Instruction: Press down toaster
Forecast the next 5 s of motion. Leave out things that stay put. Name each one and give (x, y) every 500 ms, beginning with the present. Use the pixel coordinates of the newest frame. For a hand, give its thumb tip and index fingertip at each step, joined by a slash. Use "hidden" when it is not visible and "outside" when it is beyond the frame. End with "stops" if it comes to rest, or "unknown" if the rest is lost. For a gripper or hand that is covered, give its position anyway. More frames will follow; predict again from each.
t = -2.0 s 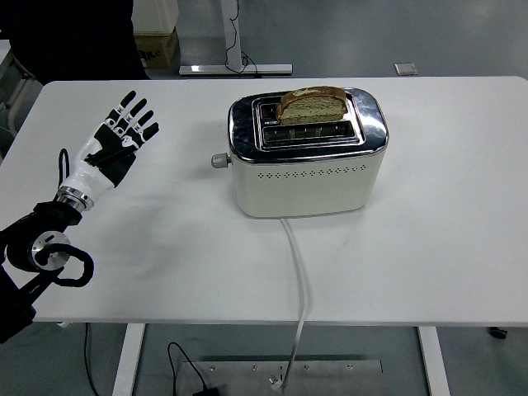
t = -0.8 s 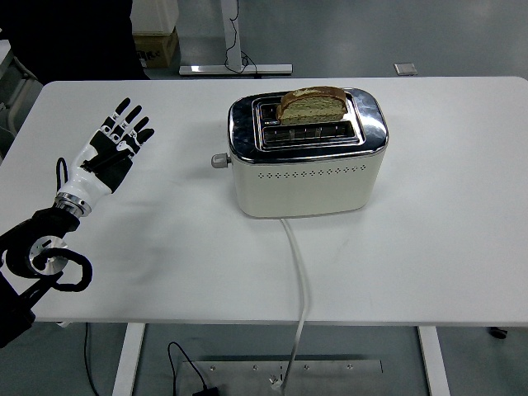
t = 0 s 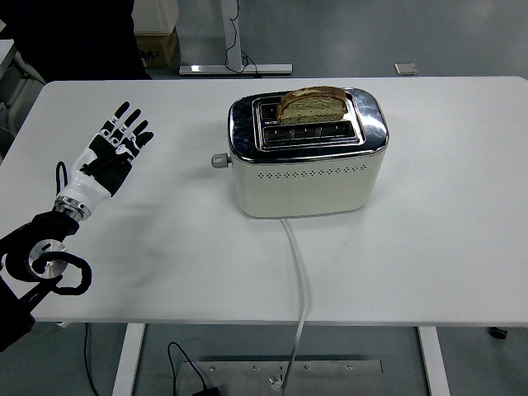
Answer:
black and white robot hand: (129, 154)/(128, 101) (121, 152)/(122, 100) (151, 146)/(145, 90) (132, 179)/(150, 112) (122, 200)/(162, 133) (142, 202)/(190, 138) (164, 203)/(212, 142) (169, 208)/(218, 147) (170, 212)/(219, 152) (167, 220)/(216, 161) (166, 222)/(211, 163)
human hand: outside (33, 65)/(28, 75) outside outside outside (64, 66)/(57, 74) (55, 69)/(48, 78) outside outside outside (29, 96)/(19, 106)

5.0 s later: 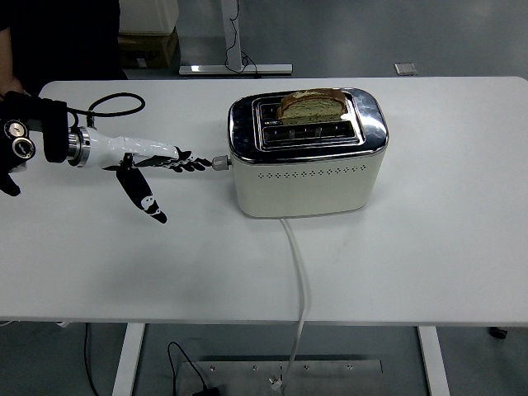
slice of bread: (311, 117) (311, 117) (311, 117) (310, 119) (309, 128) (307, 132) (309, 118) stops
gray toaster lever: (221, 163) (221, 163) (221, 163) (222, 166) (224, 175) (224, 182) (221, 164) stops
black and white robot hand: (166, 222)/(211, 163) (167, 219)/(212, 162) (170, 216)/(216, 158) (176, 220)/(222, 161) (181, 231)/(224, 171) (179, 243)/(221, 181) (144, 230)/(181, 170) (121, 115)/(136, 49) outside outside (2, 96)/(40, 54)
human hand: (30, 96)/(20, 106) (20, 94)/(12, 103) outside (15, 97)/(8, 104) (32, 105)/(24, 113) (30, 73)/(34, 79) (25, 83)/(34, 99) outside outside outside (34, 101)/(26, 106)

